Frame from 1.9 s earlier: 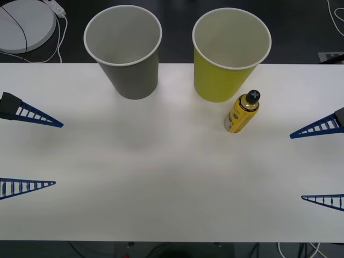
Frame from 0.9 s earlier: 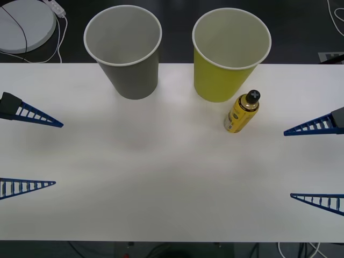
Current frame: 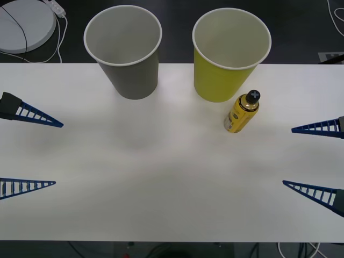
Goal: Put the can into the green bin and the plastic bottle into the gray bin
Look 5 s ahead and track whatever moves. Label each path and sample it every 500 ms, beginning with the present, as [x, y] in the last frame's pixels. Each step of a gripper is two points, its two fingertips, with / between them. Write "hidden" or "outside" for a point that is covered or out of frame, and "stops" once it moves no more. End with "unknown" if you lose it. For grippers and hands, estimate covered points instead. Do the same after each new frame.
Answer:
robot's right gripper: [286, 180]/[294, 132] [287, 169]/[304, 128] [294, 160]/[318, 127] [299, 156]/[325, 131] [285, 149]/[313, 127] [267, 143]/[294, 125] [255, 139]/[282, 120] [245, 130]/[272, 114] [236, 125]/[263, 109] [230, 123]/[257, 106] [227, 118]/[254, 102]

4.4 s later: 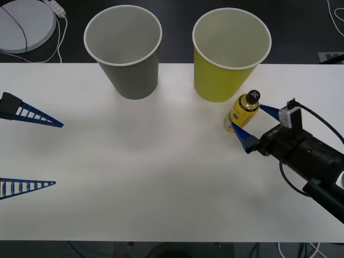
yellow plastic bottle with black cap: [242, 112] [242, 112] [242, 112] [242, 112] [241, 113] [242, 113] [247, 114] [253, 115] [262, 122] [269, 124] [268, 120]
robot's right gripper: [231, 124]/[258, 107] [227, 119]/[254, 103] [225, 117]/[252, 100] [223, 116]/[249, 99] [231, 111]/[242, 104] [234, 109]/[240, 106] [238, 108]/[244, 104] [244, 111]/[249, 107] [253, 118]/[258, 113] [259, 119]/[264, 114] [258, 115]/[263, 111]

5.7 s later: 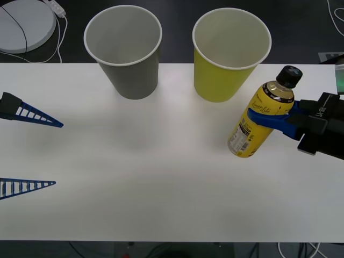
yellow plastic bottle with black cap: [263, 113] [262, 97] [262, 78] [270, 56] [251, 38] [223, 22] [194, 13] [173, 8] [156, 7] [144, 6] [134, 7]
robot's right gripper: [251, 108]/[255, 103] [241, 98]/[246, 92] [245, 76]/[249, 69] [252, 53]/[256, 46] [234, 29]/[239, 23] [206, 4]/outside outside outside outside outside outside

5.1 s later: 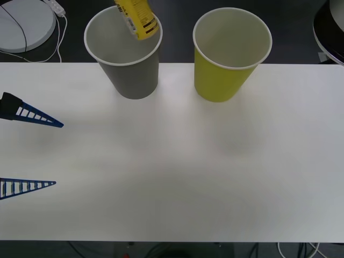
yellow plastic bottle with black cap: [132, 8] [123, 9] [119, 9] [121, 39] [123, 50] stops
robot's right gripper: outside outside outside [87, 3]/outside [84, 2]/outside [96, 3]/outside [121, 14]/outside [146, 30]/[164, 2] [175, 54]/[188, 18] [203, 82]/[211, 38] [223, 113]/[227, 63]

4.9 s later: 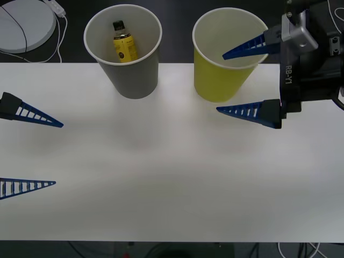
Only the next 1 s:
robot's right gripper: [220, 108]/[225, 60] [240, 137]/[241, 85] [268, 169]/[260, 115]

